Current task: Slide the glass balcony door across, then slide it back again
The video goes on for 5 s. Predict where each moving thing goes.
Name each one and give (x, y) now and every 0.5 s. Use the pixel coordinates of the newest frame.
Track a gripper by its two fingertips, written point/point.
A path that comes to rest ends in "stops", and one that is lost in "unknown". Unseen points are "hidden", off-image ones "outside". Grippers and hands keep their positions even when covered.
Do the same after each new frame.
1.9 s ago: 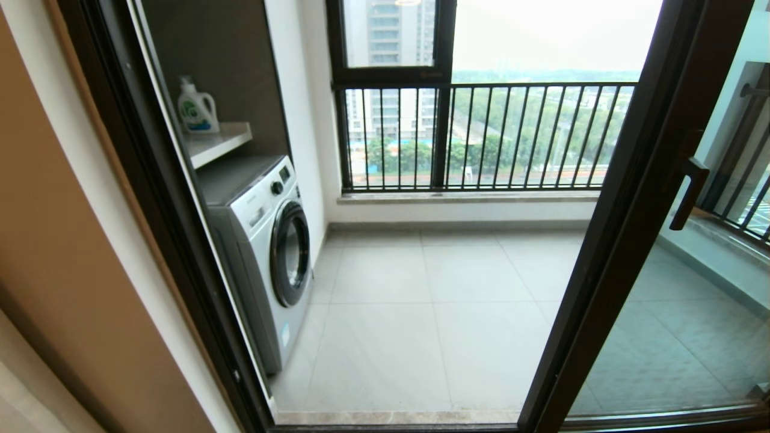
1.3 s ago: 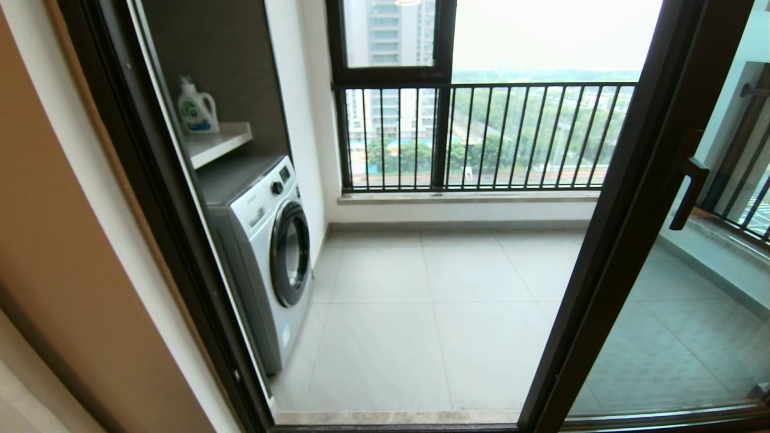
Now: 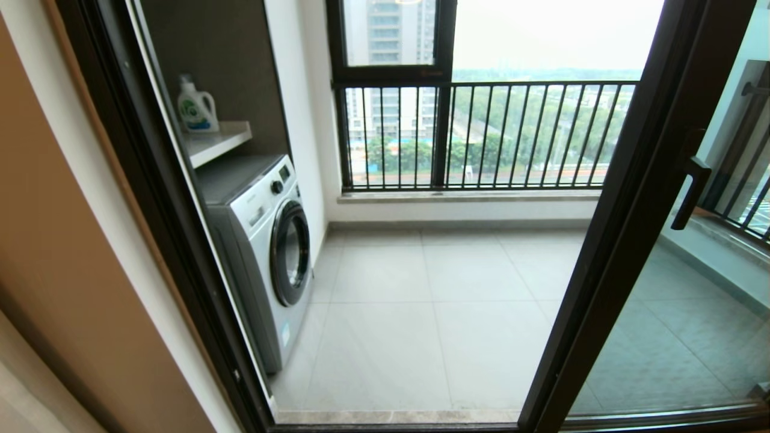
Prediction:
sliding glass door: (695, 255) (695, 255) (695, 255) (695, 255) (694, 255) (689, 253) (680, 247) (672, 242) (660, 238) (650, 234) (640, 230)
right gripper: outside outside outside (701, 168)/(702, 171) (693, 166)/(694, 170) (678, 166)/(679, 170) (657, 167)/(658, 172) (636, 169)/(636, 174) (611, 167)/(611, 172) (588, 170)/(588, 175) (565, 173)/(565, 178)

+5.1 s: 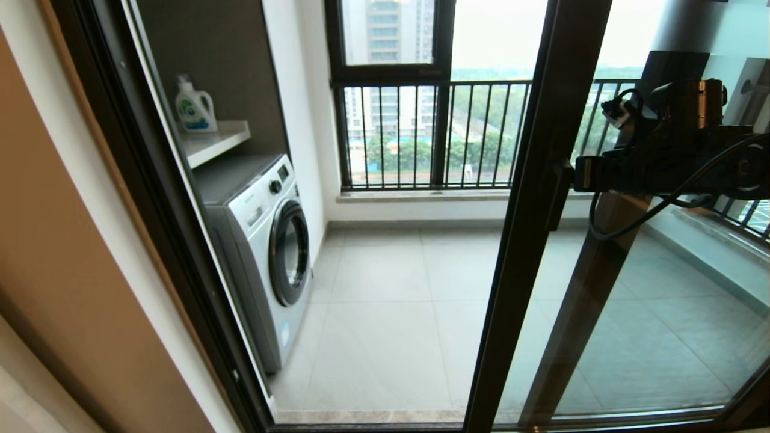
sliding glass door: (639, 230) (629, 227) (615, 224) (597, 219) (584, 215) (569, 211) (553, 207) (547, 205) stops
right gripper: (562, 173)/(562, 178) (542, 174)/(542, 178) (508, 180)/(508, 185) (471, 179)/(471, 184) (442, 181)/(442, 186) (415, 189)/(415, 194) (421, 190)/(421, 195) (504, 167)/(505, 172) (571, 148)/(573, 154) outside outside

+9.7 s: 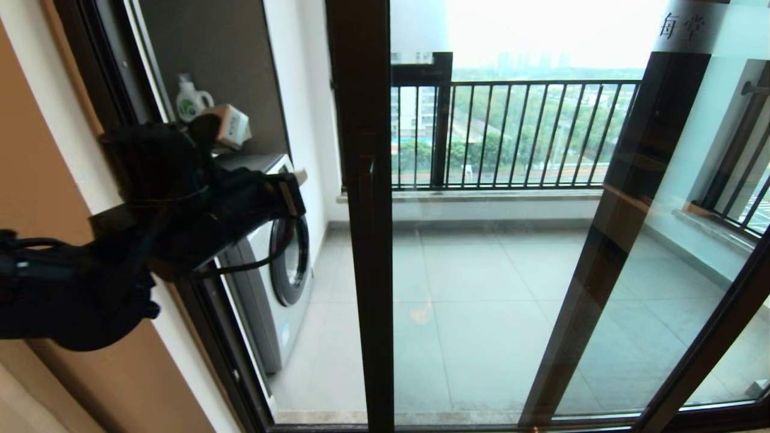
sliding glass door: (545, 204) (545, 204) (545, 204) (545, 204) (545, 204) (544, 204) (542, 204) (533, 202) (518, 199) (496, 197) (471, 195)
left gripper: (304, 174)/(300, 177) (365, 180)/(360, 182) (392, 189)/(387, 189) (411, 198)/(405, 197) (401, 192)/(395, 191) (390, 189)/(384, 188) (380, 186)/(374, 185) (365, 185)/(359, 184) (339, 182)/(333, 180) (299, 181)/(293, 180) (253, 182)/(247, 181)

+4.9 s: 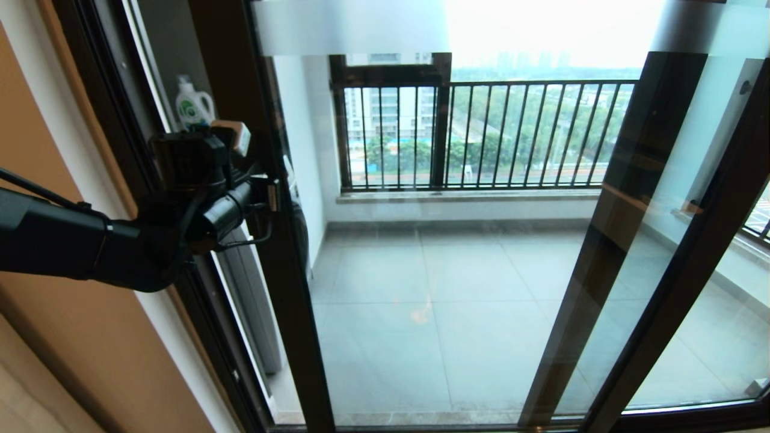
sliding glass door: (480, 195) (454, 195) (437, 195) (428, 195) (425, 195) (425, 195) (419, 195) stops
left gripper: (267, 180)/(261, 179) (228, 178)/(222, 178) (213, 176)/(207, 176) (201, 179)/(195, 179) (186, 182)/(180, 182) (171, 184)/(165, 184) (167, 185)/(161, 185) (163, 186)/(157, 186) (150, 183)/(144, 184) (130, 177)/(124, 178) (125, 198)/(119, 199)

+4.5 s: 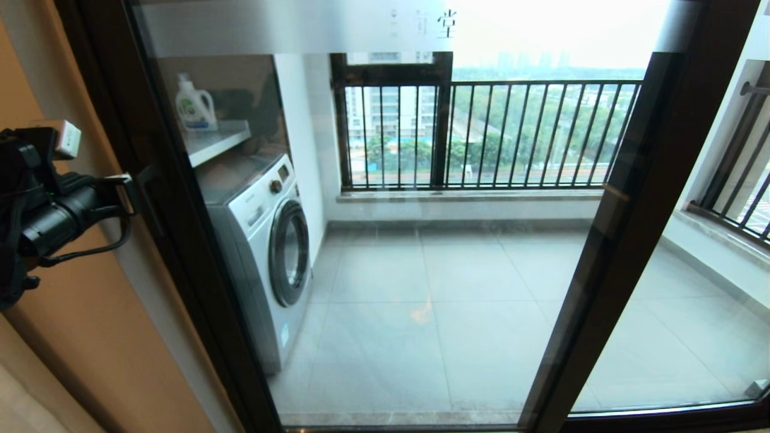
left gripper: (129, 177)/(123, 178) (125, 200)/(119, 201) (125, 220)/(119, 220) (153, 222)/(147, 222) (181, 224)/(175, 223) (190, 215)/(184, 214) (191, 201)/(185, 200) (190, 186)/(184, 186) (158, 161)/(152, 162) (126, 136)/(120, 138) (147, 125)/(141, 127)

